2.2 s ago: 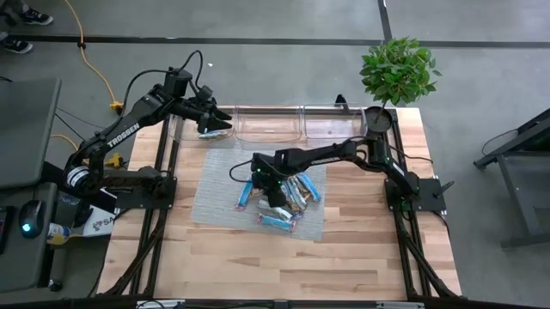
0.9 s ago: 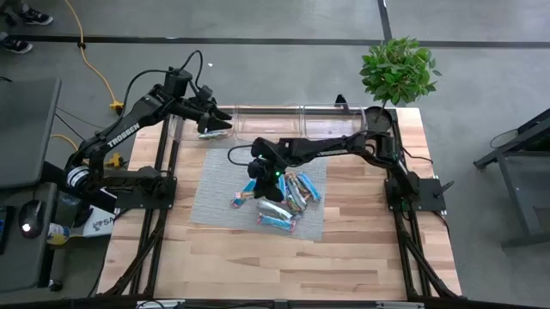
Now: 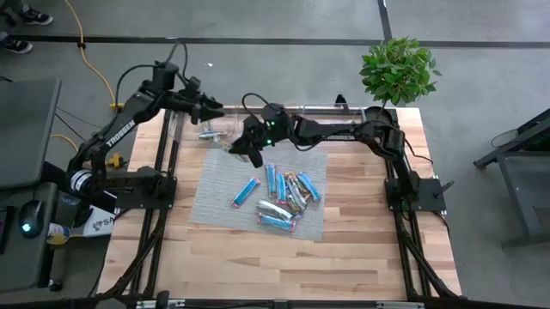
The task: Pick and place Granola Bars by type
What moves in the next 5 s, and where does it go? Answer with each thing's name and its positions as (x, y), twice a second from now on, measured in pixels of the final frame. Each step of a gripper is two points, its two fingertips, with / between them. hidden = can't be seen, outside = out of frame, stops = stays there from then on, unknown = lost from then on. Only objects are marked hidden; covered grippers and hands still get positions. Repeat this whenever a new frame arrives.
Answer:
green and gold granola bar: (229, 143) (224, 106) (228, 98) (228, 101) (228, 102) (227, 103) (227, 103) (226, 103) hidden (207, 116) (210, 119)
robot's left gripper: (223, 107)/(224, 114) (216, 103)/(214, 110) (225, 95)/(223, 104) (236, 97)/(236, 107) (236, 97)/(236, 105) (236, 99)/(236, 103) (236, 99)/(236, 102) (236, 99)/(236, 102) (222, 93)/(226, 96) (206, 100)/(210, 103) (203, 102)/(218, 110)
robot's right gripper: (229, 151)/(229, 148) (226, 113)/(228, 110) (227, 102)/(228, 99) (226, 106)/(227, 102) (226, 109)/(227, 106) (226, 109)/(227, 106) (226, 110)/(227, 107) (225, 113)/(227, 107) (240, 130)/(243, 123) (240, 133)/(243, 126) (250, 160)/(250, 154)

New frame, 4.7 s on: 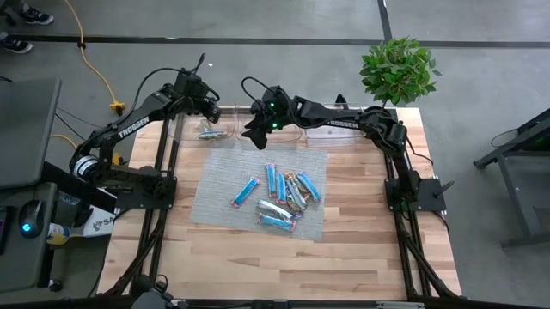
green and gold granola bar: (207, 116) (212, 121) (217, 126) stops
silver and dark blue granola bar: (275, 210) (275, 210) (275, 210) (275, 210) (275, 210) (274, 211) (267, 209) (254, 188) (252, 160) (260, 136) (276, 121)
robot's left gripper: (207, 102)/(214, 107) (209, 104)/(222, 114) (228, 118)/(229, 129) stops
robot's right gripper: (242, 136)/(244, 129) (261, 183)/(260, 176) (274, 207)/(277, 198) (270, 212)/(272, 204) (271, 214)/(273, 205) (270, 215)/(272, 209) (267, 215)/(267, 214) (249, 190)/(249, 189) (248, 162)/(248, 161) (256, 135)/(256, 135) (272, 122)/(273, 120)

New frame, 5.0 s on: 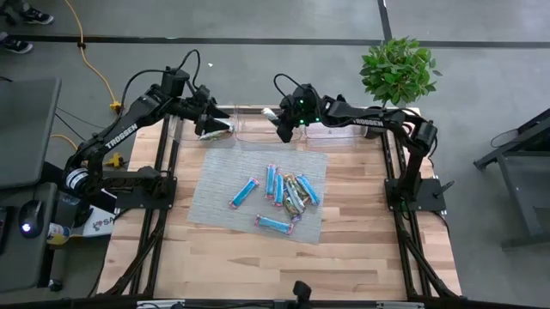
dark blue nut granola bar: (289, 203) (289, 203) (289, 203) (289, 203) (289, 203) (289, 203) (289, 203) (288, 203) (283, 193) (275, 147) (274, 125)
robot's right gripper: (272, 122)/(273, 120) (271, 125)/(273, 119) (288, 194)/(287, 189) (281, 203)/(285, 196) (279, 204)/(286, 199) (281, 205)/(286, 200) (283, 204)/(288, 199) (284, 204)/(290, 200) (277, 203)/(277, 203) (269, 144)/(269, 143) (281, 119)/(283, 117)

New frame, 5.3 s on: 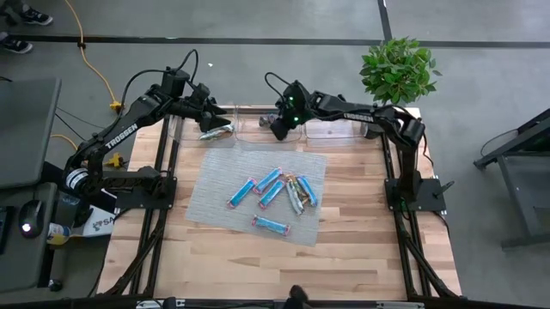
robot's right gripper: (271, 128)/(273, 126) (271, 179)/(272, 177) (302, 190)/(304, 184) (295, 185)/(302, 177) (298, 194)/(305, 188) (303, 190)/(310, 184) (295, 188)/(301, 183) (290, 188)/(297, 183) (295, 185)/(302, 180) (299, 183)/(306, 177) (301, 186)/(308, 182)

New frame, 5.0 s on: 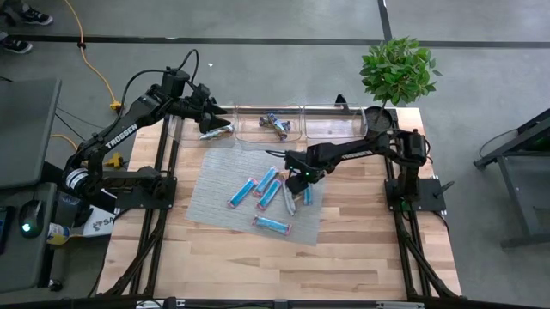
blue and silver granola bar: (306, 189) (304, 188) (286, 176) (278, 139) (277, 112) (270, 121) (265, 131) (261, 138) stops
robot's right gripper: (301, 186)/(308, 182) (300, 187)/(305, 184) (282, 174)/(284, 171) (266, 131)/(267, 128) (278, 108)/(281, 106) (268, 117)/(271, 114) (263, 119)/(266, 114) (267, 169)/(266, 160) (269, 198)/(269, 188) (278, 189)/(284, 183) (285, 208)/(292, 203)

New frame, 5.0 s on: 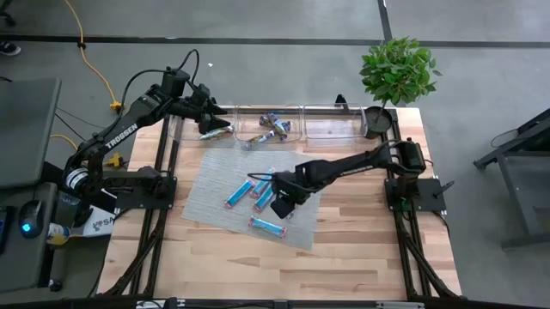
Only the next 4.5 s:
light blue and silver granola bar: (286, 201) (286, 201) (286, 201) (285, 201) (283, 201) (281, 202) (267, 194) (257, 174) (272, 154) (259, 140)
robot's left gripper: (227, 114)/(230, 124) (227, 114)/(230, 124) (227, 114)/(230, 124) (227, 114)/(230, 124) (227, 114)/(230, 124) (227, 114)/(230, 124) (227, 114)/(230, 124) (228, 115)/(230, 125) (231, 117)/(229, 126) (241, 116)/(227, 125)
robot's right gripper: (285, 208)/(292, 203) (284, 211)/(291, 206) (285, 208)/(293, 203) (285, 210)/(292, 206) (281, 210)/(288, 206) (283, 211)/(286, 209) (270, 208)/(271, 207) (248, 184)/(246, 183) (282, 169)/(278, 168) (264, 151)/(262, 150)

